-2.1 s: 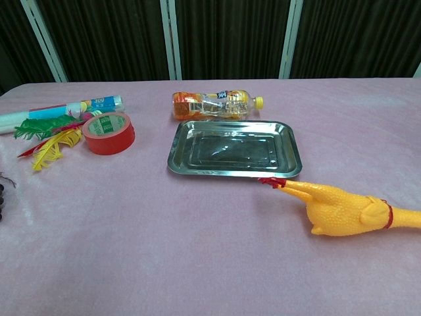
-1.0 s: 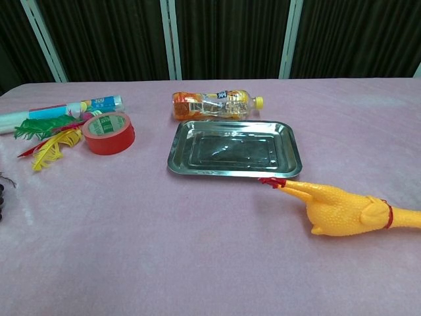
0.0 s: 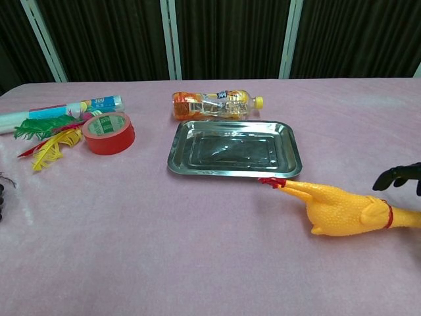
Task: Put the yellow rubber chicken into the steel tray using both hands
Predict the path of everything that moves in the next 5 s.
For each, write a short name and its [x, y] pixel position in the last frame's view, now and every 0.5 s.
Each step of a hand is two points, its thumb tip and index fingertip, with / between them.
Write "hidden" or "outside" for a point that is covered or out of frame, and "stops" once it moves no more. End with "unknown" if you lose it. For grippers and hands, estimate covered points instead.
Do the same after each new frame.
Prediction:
yellow rubber chicken: [362, 211] [362, 211] [360, 207] [357, 199] [340, 169] [305, 136] [283, 136] [276, 134] [272, 134] [272, 137] [273, 132]
left robot hand: outside outside outside outside outside [82, 153]/[117, 76] [163, 154]/[189, 78] [207, 160]/[226, 96] [234, 162]/[252, 111] [238, 163]/[253, 115] [241, 155]/[253, 110]
right robot hand: [420, 230]/[375, 189] [405, 234]/[374, 196] [396, 224]/[376, 193] [392, 209]/[376, 183] [375, 184]/[361, 153] [337, 155]/[328, 122] [314, 152]/[305, 122] [307, 149]/[298, 119] [303, 151]/[294, 119] [303, 150]/[294, 119] [305, 145]/[297, 115]

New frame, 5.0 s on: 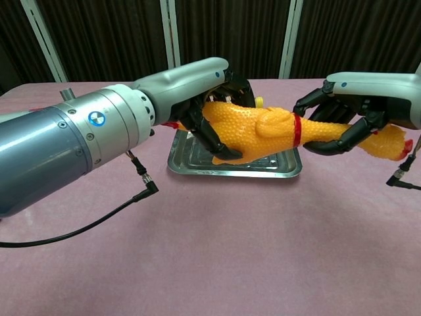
yellow rubber chicken: [273, 132] [275, 125] [275, 127] [277, 128] [274, 125] [276, 122] [277, 125] [278, 122] [278, 115] [286, 107] [266, 102]
left robot hand: [241, 155]/[253, 110] [244, 149]/[249, 100] [247, 150]/[239, 101] [249, 151]/[242, 103] [246, 146]/[238, 99] [246, 141]/[238, 90] [249, 145]/[239, 99] [251, 143]/[240, 97] [242, 130]/[232, 78] [204, 106]/[200, 31] [112, 78]/[109, 9]
right robot hand: [305, 145]/[297, 115] [305, 142]/[298, 109] [305, 142]/[298, 111] [307, 142]/[299, 111] [304, 138]/[297, 107] [304, 137]/[299, 106] [306, 137]/[299, 106] [307, 134]/[299, 104] [307, 131]/[303, 99] [312, 127]/[310, 96] [290, 120]/[289, 93]

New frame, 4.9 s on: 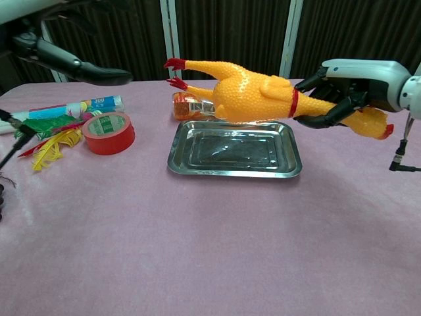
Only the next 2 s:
yellow rubber chicken: [271, 99] [247, 115] [253, 134] [260, 135] [255, 145]
left robot hand: [131, 78]/[128, 7] [34, 79]/[31, 16] [16, 92]/[8, 34] [13, 89]/[1, 33] outside
right robot hand: [296, 118]/[295, 90] [268, 127]/[265, 105] [272, 143]/[268, 123] [285, 142]/[267, 106] [310, 116]/[297, 81]

